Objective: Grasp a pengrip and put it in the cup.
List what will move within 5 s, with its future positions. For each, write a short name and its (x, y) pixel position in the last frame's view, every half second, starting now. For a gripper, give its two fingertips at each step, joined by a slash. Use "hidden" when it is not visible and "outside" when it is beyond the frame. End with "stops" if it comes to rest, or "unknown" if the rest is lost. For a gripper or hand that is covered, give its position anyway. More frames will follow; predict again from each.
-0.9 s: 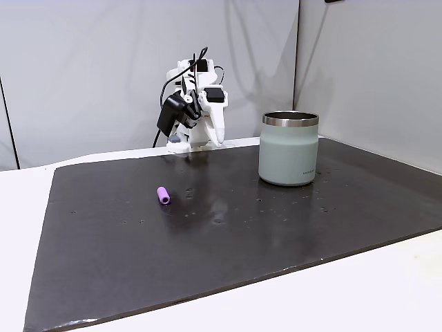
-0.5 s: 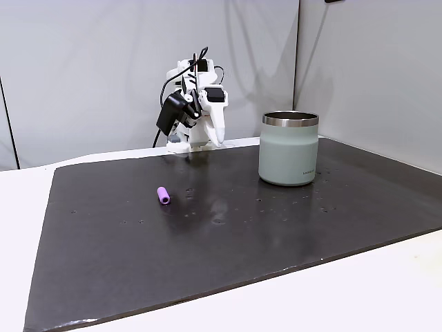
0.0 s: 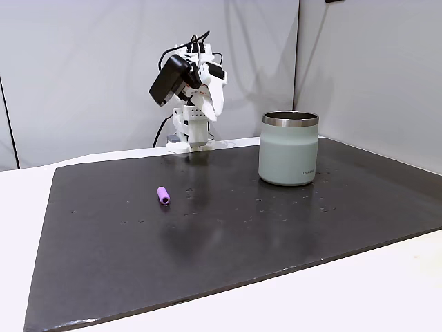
purple pen grip: (163, 196) (163, 196) (163, 196) (163, 196) (163, 196) (163, 196) (166, 194) (177, 165) (207, 137) (247, 117) (287, 97)
white robot gripper: (214, 120)/(218, 115) (197, 102)/(202, 95) (174, 128)/(179, 124) (155, 162)/(169, 161) (152, 182)/(181, 182) (154, 195)/(185, 195) (159, 199)/(177, 199) (171, 171)/(184, 171) (201, 142)/(214, 141) (241, 122)/(254, 120) (281, 102)/(295, 100)

